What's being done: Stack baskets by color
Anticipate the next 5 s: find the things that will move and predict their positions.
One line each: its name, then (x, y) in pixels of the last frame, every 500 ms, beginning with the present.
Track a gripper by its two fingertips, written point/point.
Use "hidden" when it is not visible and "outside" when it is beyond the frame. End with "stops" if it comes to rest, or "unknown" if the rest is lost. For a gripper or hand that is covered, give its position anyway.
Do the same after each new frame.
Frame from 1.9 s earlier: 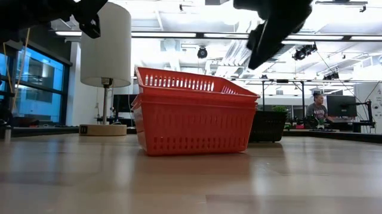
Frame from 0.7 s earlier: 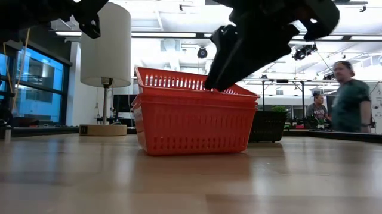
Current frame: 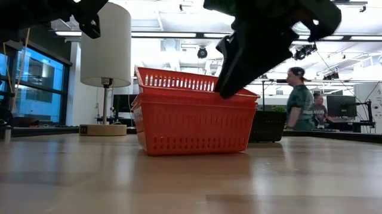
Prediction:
red plastic basket: (195, 103) (195, 103) (195, 100) (195, 96) (195, 104) (196, 111) (196, 115) stops
robot's left gripper: outside outside outside outside outside outside outside outside outside (105, 25)/(105, 24) (101, 42)/(101, 42)
robot's right gripper: (223, 95)/(217, 95) (220, 98)/(215, 97) (218, 97)/(217, 97) (214, 72)/(213, 72) (215, 77)/(213, 78) (241, 43)/(232, 49) (246, 4)/(242, 13) outside/(236, 0) outside outside outside

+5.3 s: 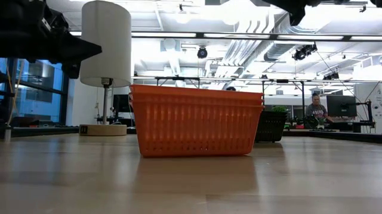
robot's right gripper: outside outside/(270, 7) (292, 27)/(292, 27) (296, 39)/(296, 39) (296, 52)/(296, 52) stops

